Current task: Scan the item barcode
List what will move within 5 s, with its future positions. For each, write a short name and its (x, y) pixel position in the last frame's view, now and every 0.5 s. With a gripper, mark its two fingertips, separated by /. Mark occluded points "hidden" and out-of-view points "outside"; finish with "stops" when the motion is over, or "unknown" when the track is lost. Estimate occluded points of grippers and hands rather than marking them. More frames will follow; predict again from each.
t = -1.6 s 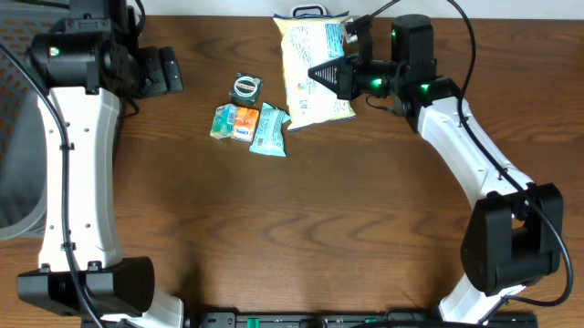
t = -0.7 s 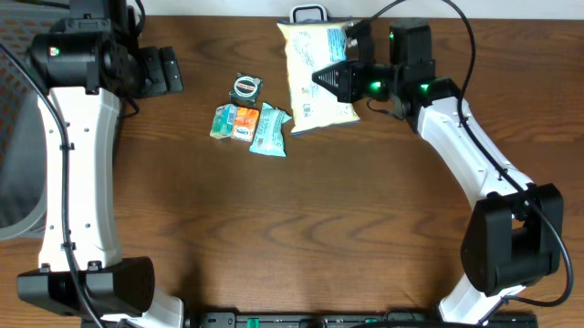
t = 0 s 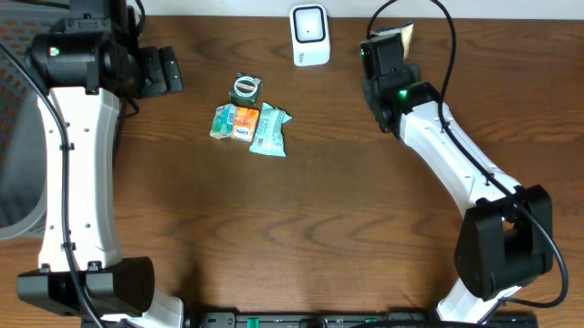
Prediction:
yellow snack bag: (391, 71) (383, 91) (368, 113) (352, 125) (353, 127) (350, 125) (346, 122) (345, 46) (321, 8) (314, 12) (314, 19)
right gripper: (382, 80)/(387, 82) (371, 94)/(375, 93) (350, 112)/(356, 106) (337, 110)/(339, 93) (351, 109)/(348, 88) (354, 120)/(352, 103) (350, 125)/(349, 117) (348, 60)/(348, 55) (322, 25)/(323, 20) (314, 29)/(315, 24) (312, 36)/(313, 32)

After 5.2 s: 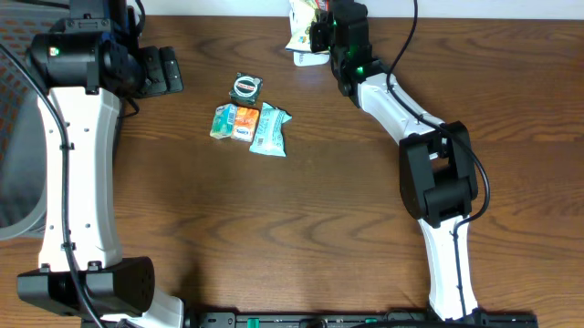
yellow snack bag: (314, 15) (376, 14) (464, 50) (520, 93) (534, 95) stops
right gripper: (311, 34)/(312, 29) (372, 26)/(373, 21) (456, 51)/(457, 42) (481, 71)/(483, 58) (425, 56)/(427, 58) (339, 72)/(341, 75) (310, 81)/(312, 84) stops

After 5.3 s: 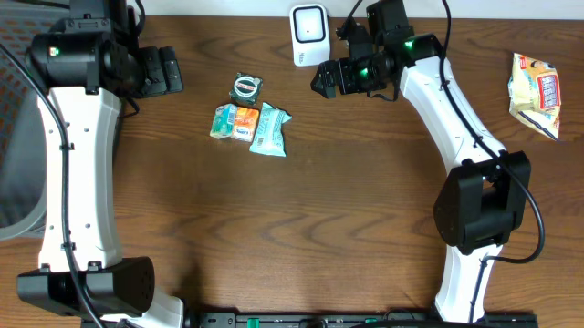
right gripper: (311, 85)/(313, 87) (307, 87)/(309, 90) (304, 88)/(307, 91) (304, 88)/(307, 91) (287, 95)/(291, 97) stops

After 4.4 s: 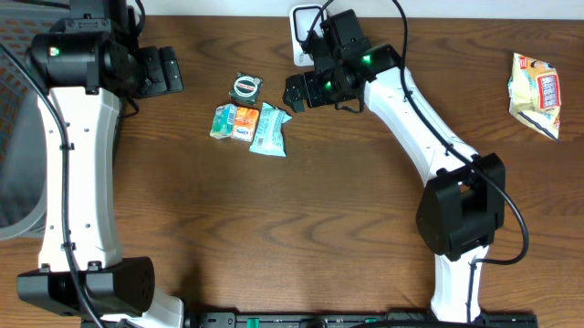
right gripper: (283, 97)/(287, 100) (285, 97)/(289, 100) (287, 97)/(292, 100) (288, 100)/(294, 102) (282, 110)/(292, 112) (281, 114)/(292, 115) (275, 113)/(287, 114) (266, 118)/(279, 119) (262, 123)/(277, 123) (270, 115)/(283, 116) (272, 112)/(284, 114)

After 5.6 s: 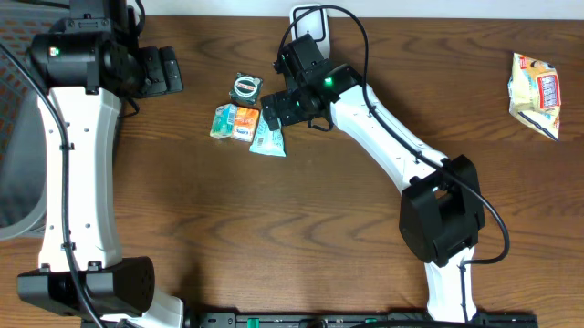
light teal wipes packet: (270, 130) (270, 130) (270, 130) (270, 130) (270, 130) (273, 128) (288, 116) (303, 104) (323, 91) (337, 73) (335, 68)
right gripper: (264, 118)/(277, 119) (266, 125)/(281, 125) (268, 123)/(283, 124) (270, 121)/(284, 122) (269, 124)/(282, 124) (269, 126)/(281, 125) (285, 113)/(293, 113) (300, 100)/(304, 101) (320, 87)/(323, 89) (334, 70)/(337, 73) (332, 65)/(335, 67)

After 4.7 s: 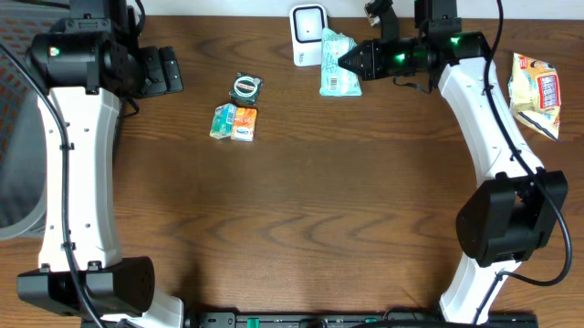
light teal wipes packet: (340, 64) (331, 70) (333, 74) (306, 103) (306, 105) (309, 103) (316, 96) (314, 93) (316, 98) stops
right gripper: (338, 62)/(340, 65) (328, 67)/(331, 69) (330, 70)/(333, 73) (303, 99)/(306, 101) (303, 101)/(306, 103) (307, 99)/(309, 101) (313, 92)/(316, 94) (311, 89)/(314, 91) (312, 94)/(315, 96) stops

